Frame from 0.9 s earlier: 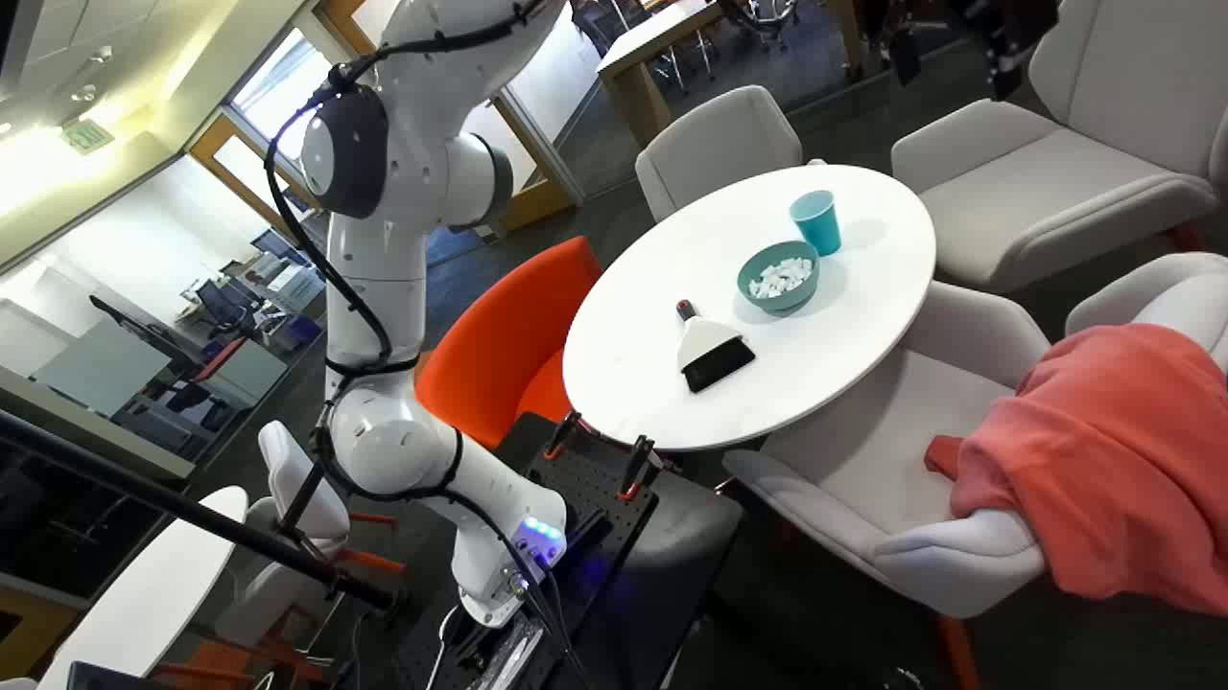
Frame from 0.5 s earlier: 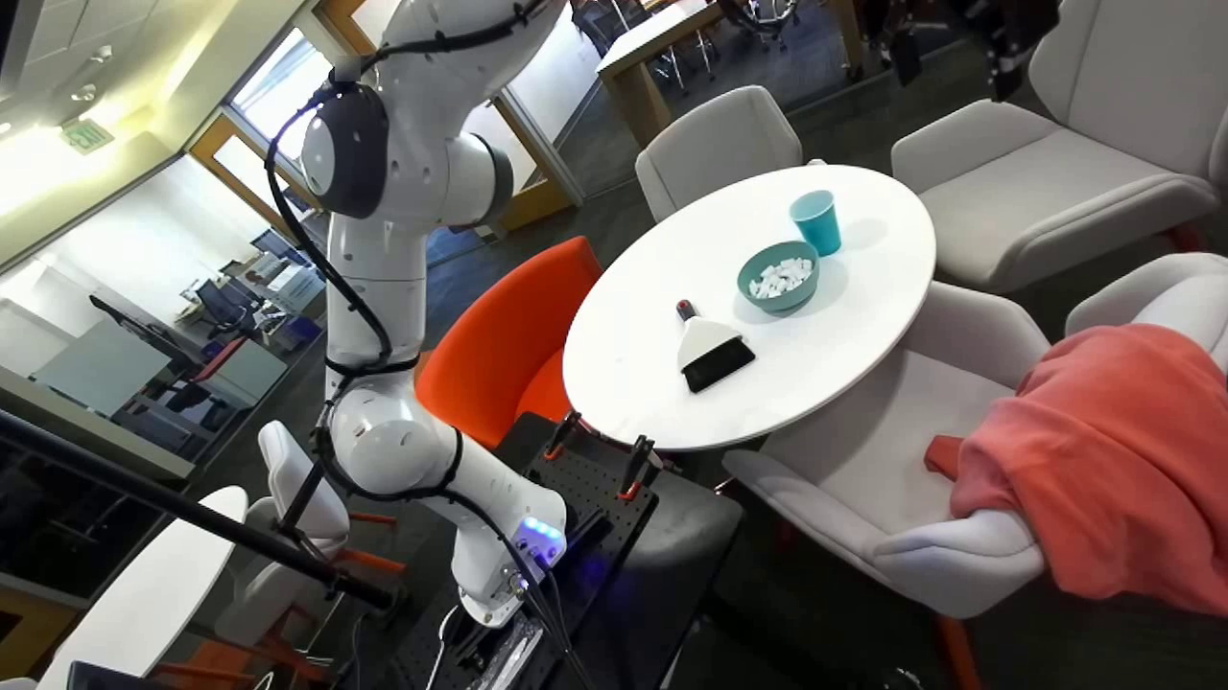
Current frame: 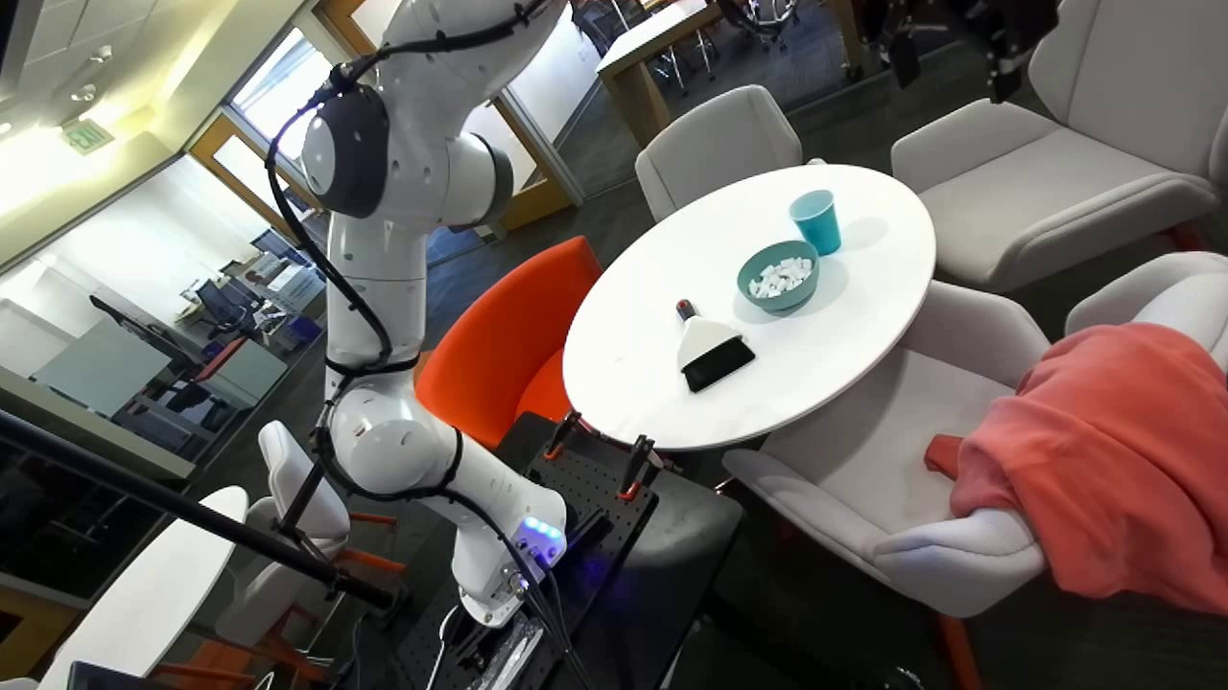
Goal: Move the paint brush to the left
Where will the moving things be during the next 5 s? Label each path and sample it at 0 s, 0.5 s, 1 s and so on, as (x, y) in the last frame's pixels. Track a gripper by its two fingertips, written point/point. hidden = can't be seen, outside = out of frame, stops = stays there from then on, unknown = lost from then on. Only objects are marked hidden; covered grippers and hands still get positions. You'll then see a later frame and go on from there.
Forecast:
gripper: (916, 81)/(1010, 90) (839, 173)/(925, 165) (786, 217)/(862, 194) (763, 237)/(832, 216) (686, 292)/(736, 272) (650, 320)/(691, 296) (655, 315)/(690, 287) (657, 319)/(688, 293) (663, 314)/(694, 290) stops

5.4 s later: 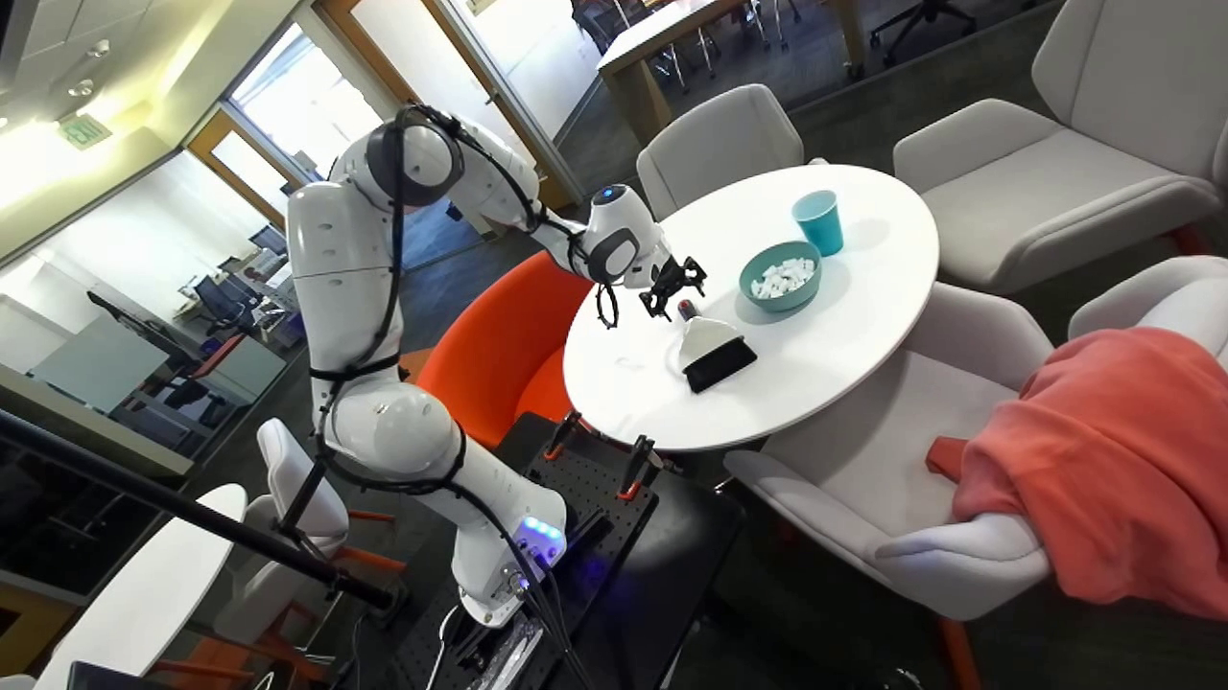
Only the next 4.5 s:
white brush with black bristles: (710, 349) (713, 347) (716, 344) (693, 338) (665, 332) (674, 324) (679, 308) (679, 287) stops
gripper: (673, 318)/(702, 294) (677, 319)/(705, 297) (691, 319)/(704, 309) (668, 314)/(679, 306) (620, 315)/(629, 306) (635, 319)/(640, 309) (636, 315)/(641, 305) (635, 285)/(638, 275) (644, 286)/(647, 275) (623, 276)/(629, 253)

